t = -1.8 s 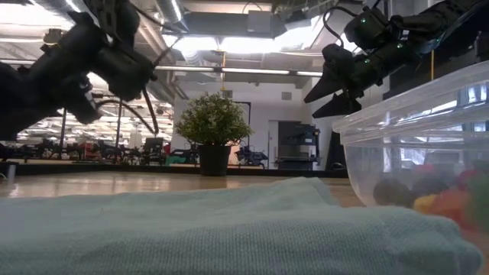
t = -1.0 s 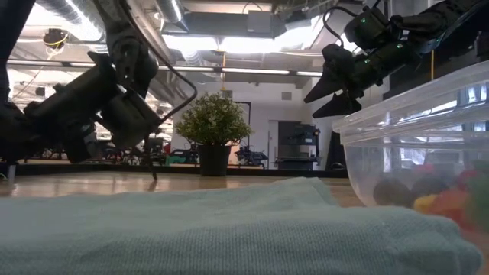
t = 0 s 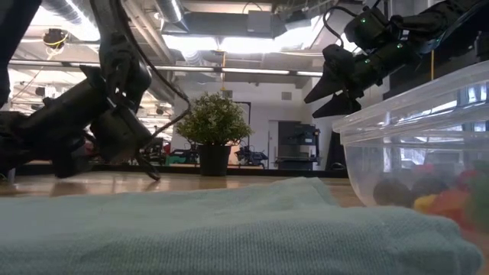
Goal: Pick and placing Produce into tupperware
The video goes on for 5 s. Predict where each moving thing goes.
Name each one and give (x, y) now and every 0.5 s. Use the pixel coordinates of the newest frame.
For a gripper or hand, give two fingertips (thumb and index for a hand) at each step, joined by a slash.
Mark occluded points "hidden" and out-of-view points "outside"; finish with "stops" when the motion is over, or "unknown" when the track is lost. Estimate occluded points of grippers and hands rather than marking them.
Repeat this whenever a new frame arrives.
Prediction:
robot's left gripper: outside outside (41, 123)/(35, 112) outside outside (447, 77)/(467, 57) (451, 87)/(483, 54) outside outside outside (133, 26)/(135, 18)
robot's right gripper: (304, 102)/(312, 116) (304, 102)/(312, 116) (304, 102)/(312, 116) (304, 102)/(312, 116) (306, 103)/(313, 117) (311, 110)/(318, 124) (312, 112)/(320, 125) (316, 95)/(318, 116) (301, 21)/(303, 38) (344, 11)/(351, 23) (365, 43)/(371, 55)

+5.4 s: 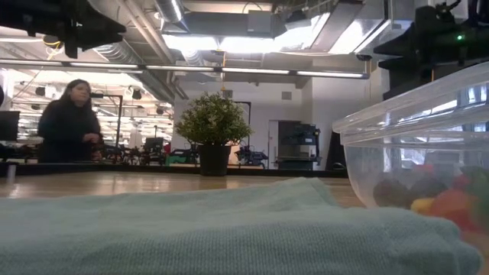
hand on the left: (96, 135)/(98, 140) (109, 112)/(108, 110) (121, 89)/(118, 81) (121, 107)/(124, 107) (102, 147)/(99, 150) (83, 99)/(80, 96) outside outside outside outside outside
hand on the right: (98, 152)/(100, 157) (117, 125)/(120, 123) (136, 99)/(140, 89) (173, 120)/(177, 119) outside outside outside outside outside outside outside
robot's left gripper: (123, 38)/(125, 31) (121, 37)/(123, 29) (121, 38)/(123, 31) (122, 32)/(123, 24) (127, 34)/(127, 25) (132, 53)/(133, 45) (134, 65)/(135, 57) (134, 72)/(136, 66) stops
robot's right gripper: (372, 52)/(377, 65) (372, 53)/(377, 66) (372, 53)/(377, 66) (372, 53)/(377, 66) (372, 54)/(377, 66) (372, 54)/(377, 66) (372, 58)/(376, 70) (372, 64)/(375, 75) (369, 91)/(374, 100) (369, 95)/(374, 105) (369, 95)/(374, 105)

